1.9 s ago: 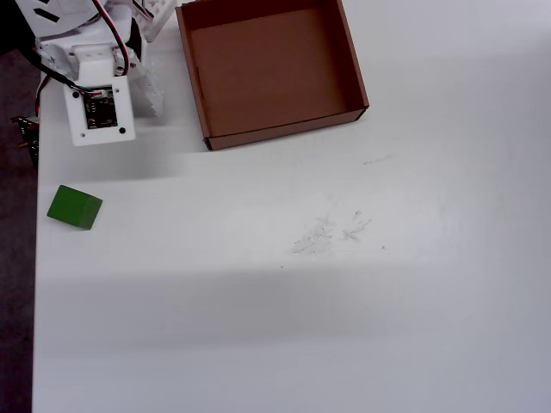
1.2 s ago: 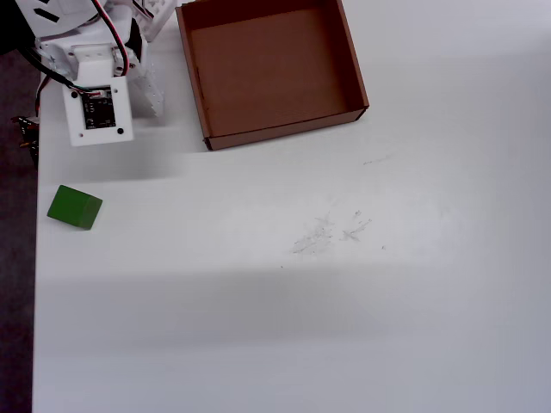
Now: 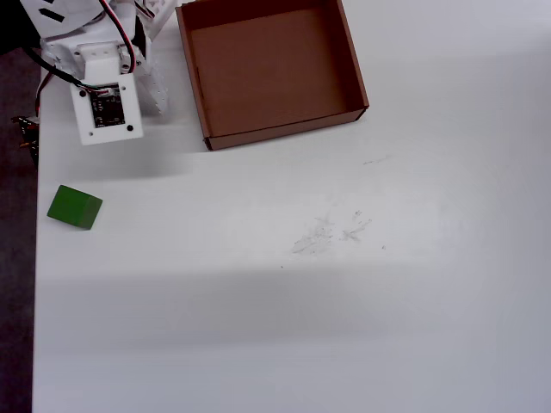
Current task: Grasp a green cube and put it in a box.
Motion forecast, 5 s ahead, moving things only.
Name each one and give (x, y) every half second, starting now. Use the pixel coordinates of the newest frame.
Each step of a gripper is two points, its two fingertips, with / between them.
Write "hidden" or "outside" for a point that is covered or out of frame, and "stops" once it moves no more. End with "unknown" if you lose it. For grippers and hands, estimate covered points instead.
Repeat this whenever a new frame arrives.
green cube: (75, 207) (75, 207) (75, 207) (75, 207) (75, 207) (73, 207) (70, 206) (65, 206) (73, 194) (160, 141) hidden
white robot gripper: (164, 114)/(124, 107) (149, 120)/(77, 112) (105, 171)/(28, 160) (95, 214)/(30, 197) (100, 220)/(43, 203) (97, 218)/(50, 202) (93, 217)/(49, 202) (88, 217)/(44, 202) (98, 206)/(52, 192) (187, 147)/(138, 143) (251, 81)/(207, 88)

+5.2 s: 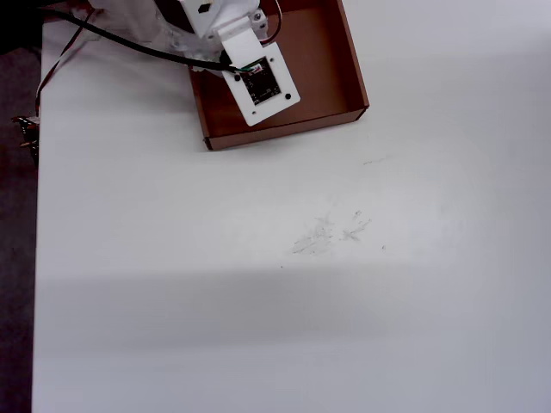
white robot gripper: (266, 56)/(226, 66) (232, 79)/(192, 83) (197, 102)/(158, 101) (163, 125)/(123, 118) (154, 115)/(129, 110) (154, 110)/(132, 106) (162, 109)/(134, 106) stops

